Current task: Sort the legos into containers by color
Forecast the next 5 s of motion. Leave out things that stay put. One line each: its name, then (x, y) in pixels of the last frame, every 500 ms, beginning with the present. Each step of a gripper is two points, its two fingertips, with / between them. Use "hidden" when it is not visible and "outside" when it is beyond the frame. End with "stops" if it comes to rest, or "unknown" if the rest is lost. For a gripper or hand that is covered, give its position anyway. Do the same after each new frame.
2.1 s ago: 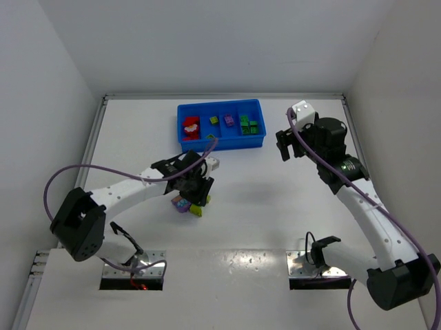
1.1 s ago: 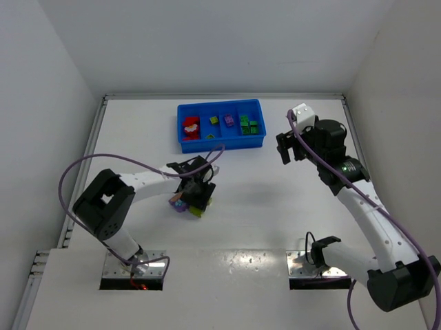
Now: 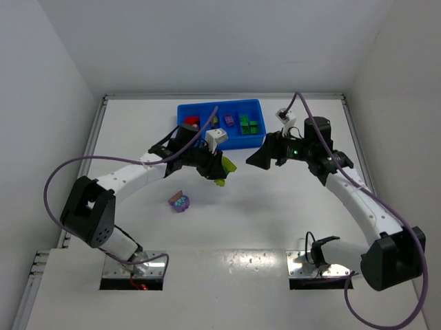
long lime green lego: (229, 165) (219, 143) (214, 134) (213, 123) (205, 117) (205, 113) (205, 112) (187, 106) (177, 108) (189, 124) (204, 134)
small lime green lego: (220, 181) (215, 161) (213, 153) (215, 144) (211, 135) (210, 132) hidden hidden hidden (207, 124) (206, 122)
dark green lego: (225, 171) (218, 148) (214, 140) (214, 131) (208, 123) (208, 120) (207, 119) (189, 113) (179, 114) (189, 129) (200, 139)
robot's left gripper: (222, 171)/(226, 176) (213, 150)/(218, 150) (217, 151)/(221, 148) (213, 139)/(218, 136) (206, 130)/(210, 125) (208, 127)/(212, 122) (208, 127)/(212, 122) (175, 113)/(180, 108) (175, 116)/(181, 114) (182, 134)/(188, 135) (200, 144)/(205, 150)
robot's right gripper: (247, 160)/(259, 154) (248, 161)/(262, 153) (237, 174)/(244, 153) (219, 159)/(233, 149) (210, 143)/(226, 140) (206, 135)/(221, 133) (206, 133)/(211, 132) (211, 132)/(217, 130) (204, 120)/(211, 119) (206, 119)/(218, 119) (211, 123)/(217, 126)

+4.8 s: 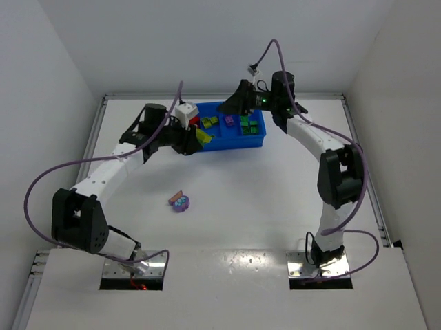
long lime green lego: (203, 137) (206, 131) (207, 128) (207, 127) (213, 118) (214, 121) (205, 129) stops
dark green lego: (200, 142) (201, 136) hidden (203, 136) (201, 145) (195, 140) (195, 143) (203, 149) (207, 153) (211, 157) (213, 159)
robot's left gripper: (197, 143)/(202, 147) (197, 137)/(203, 142) (197, 136)/(203, 142) (198, 137)/(203, 142) (197, 150)/(203, 155) (189, 142)/(195, 146) (191, 143)/(197, 146) (203, 152)/(205, 155) (212, 159)/(212, 164) (215, 163)/(215, 168) (215, 163)/(215, 168)
robot's right gripper: (216, 110)/(223, 112) (211, 128)/(218, 133) (204, 135)/(212, 138) (204, 135)/(207, 136) (223, 121)/(226, 121) (216, 127)/(221, 125) (210, 133)/(221, 130) (224, 134)/(230, 124) (225, 153)/(224, 142) (217, 164)/(214, 152) (213, 163)/(213, 158)

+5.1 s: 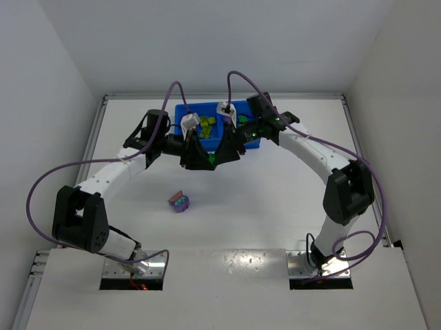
dark green lego: (213, 159) (235, 120) (249, 126) (251, 129) stops
dark green lego: hidden (209, 179) (212, 145) hidden (249, 124) (247, 126) hidden (246, 126) stops
robot's left gripper: (215, 163)/(215, 168) (210, 179)/(211, 183) (212, 146)/(214, 151) (223, 115)/(228, 118) (247, 113)/(252, 115) (240, 104)/(256, 111) (163, 79)/(185, 86) (110, 124)/(140, 126) (101, 138)/(132, 139) (103, 142)/(133, 143) (105, 145)/(135, 147)
robot's right gripper: (214, 162)/(213, 158) (234, 123)/(236, 119) (248, 126)/(253, 124) (244, 124)/(259, 117) (278, 109)/(300, 98) (277, 128)/(297, 118) (226, 171)/(233, 154) (177, 193)/(188, 179) (172, 205)/(187, 192) (174, 205)/(188, 193) (173, 200)/(184, 190)

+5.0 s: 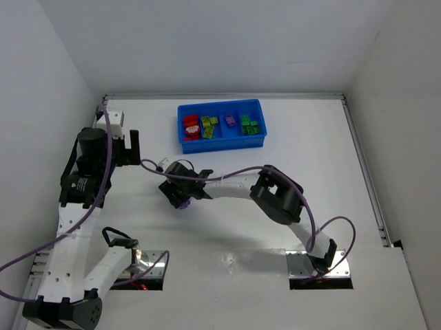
round purple lego with flower print: (183, 202) (207, 190) (215, 158) (210, 148) (206, 151) (204, 151) (201, 151) (200, 159) (196, 156) (205, 133) (223, 114)
flat purple lego with orange side: hidden hidden hidden hidden hidden hidden hidden (218, 126) hidden (231, 130) (231, 131)
robot's left gripper: (106, 145)/(135, 147) (143, 159)/(165, 165) (167, 163)/(184, 161) (179, 156)/(195, 150) (187, 153)/(202, 148) (190, 150)/(203, 146) (194, 147)/(199, 145) (192, 155)/(198, 155) (188, 151)/(194, 151) (193, 134)/(200, 134) (216, 111)/(222, 111)
robot's right gripper: (174, 200)/(184, 190) (195, 189)/(205, 179) (210, 151)/(224, 153) (204, 138)/(216, 146) (201, 141)/(213, 149) (196, 141)/(209, 150) (194, 138)/(207, 146) (217, 117)/(231, 124) (222, 118)/(237, 120) (225, 106)/(249, 106) (269, 111)/(297, 107)

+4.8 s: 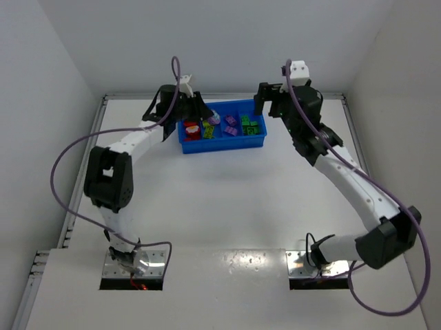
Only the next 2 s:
round purple lego with flower print: (213, 118) (231, 113) (230, 123) (229, 129) (229, 129)
robot's left gripper: (207, 113)/(213, 113) (226, 108)/(232, 108) (220, 106)/(237, 107) (195, 100)/(216, 107) (159, 149)/(181, 153)
robot's right gripper: (256, 96)/(284, 93) (282, 120)/(310, 117) (280, 122)/(307, 119) (273, 125)/(298, 121) (274, 138)/(297, 137)

